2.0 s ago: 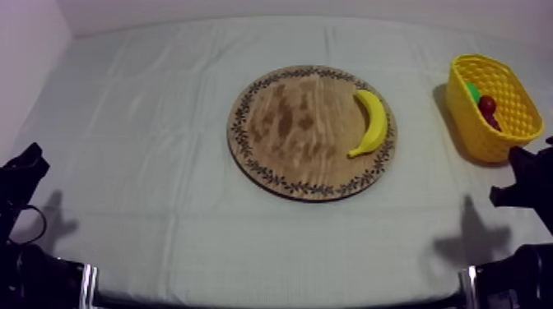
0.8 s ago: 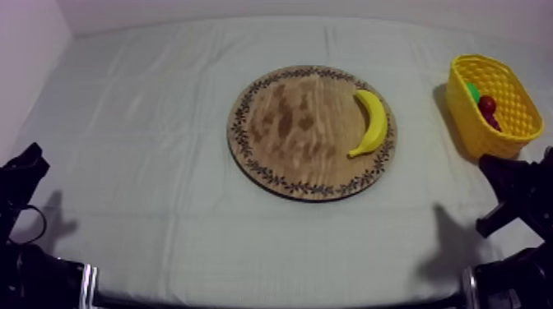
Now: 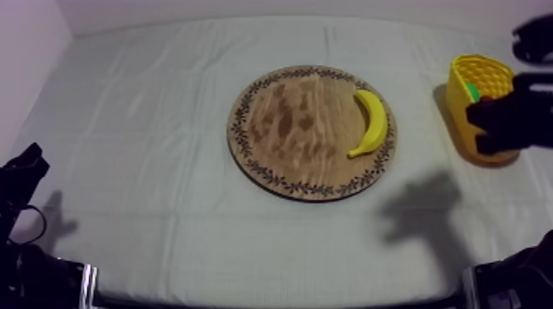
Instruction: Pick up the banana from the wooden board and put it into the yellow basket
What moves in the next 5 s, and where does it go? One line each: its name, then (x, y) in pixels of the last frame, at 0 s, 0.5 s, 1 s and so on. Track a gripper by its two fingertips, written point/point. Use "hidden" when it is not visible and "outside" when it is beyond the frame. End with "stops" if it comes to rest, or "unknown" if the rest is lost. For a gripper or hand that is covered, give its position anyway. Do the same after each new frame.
yellow banana: (373, 123) (373, 123) (373, 123) (373, 123) (373, 123) (373, 123) (373, 123) (374, 124) (377, 122) (387, 98) (406, 62)
robot's right gripper: (471, 110)/(471, 110) (449, 46)/(449, 46) (423, 29)/(425, 29) (402, 34)/(447, 28) (381, 73)/(437, 65) (362, 109)/(415, 102) (355, 120)/(402, 115) (358, 123)/(393, 120) (366, 122)/(386, 119) (375, 91)/(396, 88) (397, 45)/(419, 42)

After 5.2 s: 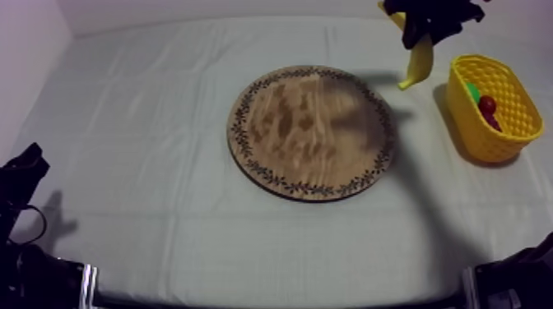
yellow banana: (416, 45) (466, 44) (514, 53) (521, 69) (508, 91) (491, 105) stops
small red fruit: (486, 105) (486, 105) (486, 105) (486, 105) (486, 105) (495, 114) stops
robot's right gripper: (407, 39)/(428, 36) (459, 36)/(479, 36) (513, 46)/(531, 48) (518, 54)/(536, 56) (500, 86)/(519, 88) (482, 96)/(515, 98) (482, 85)/(525, 88) (511, 77)/(542, 82) (524, 103)/(544, 105) (520, 148)/(522, 148) (518, 164)/(519, 164)

